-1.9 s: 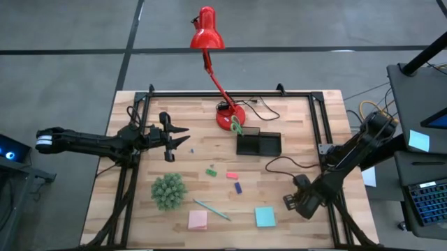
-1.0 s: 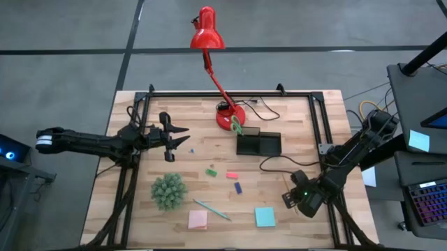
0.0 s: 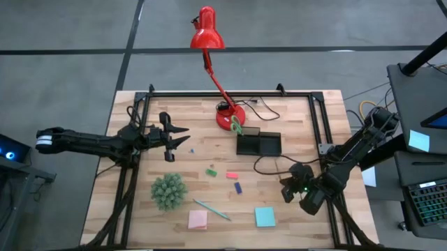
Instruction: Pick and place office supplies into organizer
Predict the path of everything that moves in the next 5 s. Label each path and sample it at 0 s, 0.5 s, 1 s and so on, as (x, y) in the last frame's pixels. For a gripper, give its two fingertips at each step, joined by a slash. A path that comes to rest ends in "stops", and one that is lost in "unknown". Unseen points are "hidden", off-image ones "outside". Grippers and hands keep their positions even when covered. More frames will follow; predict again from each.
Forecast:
yellow pencil: (281, 180) (276, 169) (274, 162) (273, 158) (272, 151) (272, 137) (269, 128) (267, 125) (260, 122) stops
robot's right gripper: (280, 181)/(280, 181) (276, 171)/(276, 171) (274, 163)/(274, 163) (272, 157)/(272, 157) (271, 149)/(271, 149) (271, 137)/(272, 137) (270, 130)/(270, 130) (268, 127)/(268, 127) (261, 123)/(261, 123) (256, 121)/(256, 121) (257, 122)/(257, 122)

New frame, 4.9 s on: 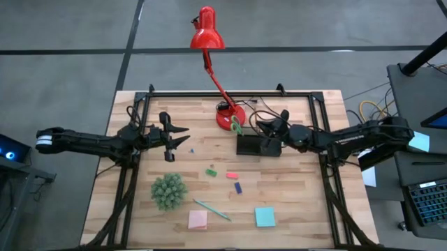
yellow pencil: (256, 121) (261, 122) (260, 123) (260, 125) (257, 124) (253, 125) (250, 127) (249, 128) (248, 128) (244, 129) (242, 129)
robot's right gripper: (257, 122)/(257, 122) (261, 123)/(261, 123) (260, 124)/(260, 124) (260, 125)/(260, 125) (257, 124)/(257, 124) (254, 126)/(254, 126) (251, 129)/(251, 129) stops

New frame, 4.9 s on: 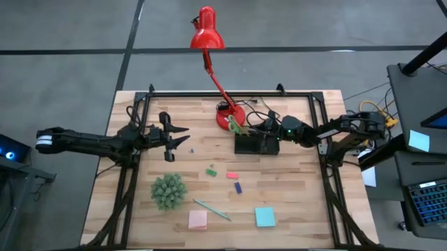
robot's right gripper: (248, 130)/(249, 127) (250, 128)/(251, 124) (251, 141)/(251, 136) (251, 151)/(251, 146) (255, 169)/(254, 165) (255, 177)/(255, 170) (261, 190)/(260, 183) (262, 214)/(262, 206) (264, 230)/(264, 222) (266, 230)/(267, 222) (267, 228)/(268, 221)

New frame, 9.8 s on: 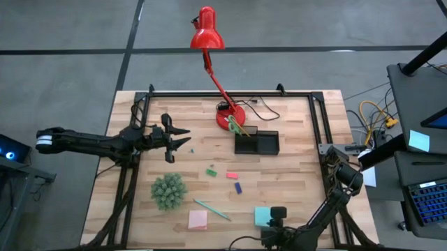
robot's right gripper: (267, 229)/(267, 224) (265, 227)/(265, 220) (267, 226)/(267, 221) (268, 223)/(268, 223) (266, 222)/(266, 222) (263, 220)/(263, 220) (263, 219)/(263, 218) (263, 219)/(263, 219) (261, 222)/(261, 222) (263, 224)/(263, 224) (264, 229)/(264, 223)

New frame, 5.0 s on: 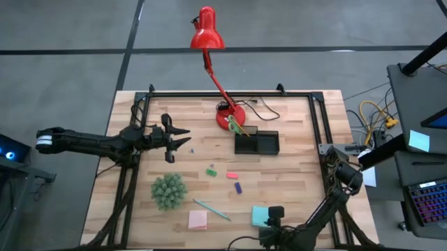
blue sticky note pad: (261, 216) (261, 215) (261, 216) (259, 217) (260, 217) (258, 216) (257, 215) (260, 212) (262, 202) (265, 183) (268, 164)
robot's right gripper: (264, 229)/(264, 223) (261, 229)/(261, 219) (263, 228)/(263, 220) (262, 229)/(262, 228) (262, 227)/(262, 227) (260, 223)/(260, 223) (259, 217)/(259, 217) (261, 213)/(261, 213) (261, 206)/(261, 206) (264, 192)/(264, 192) (266, 168)/(266, 168)

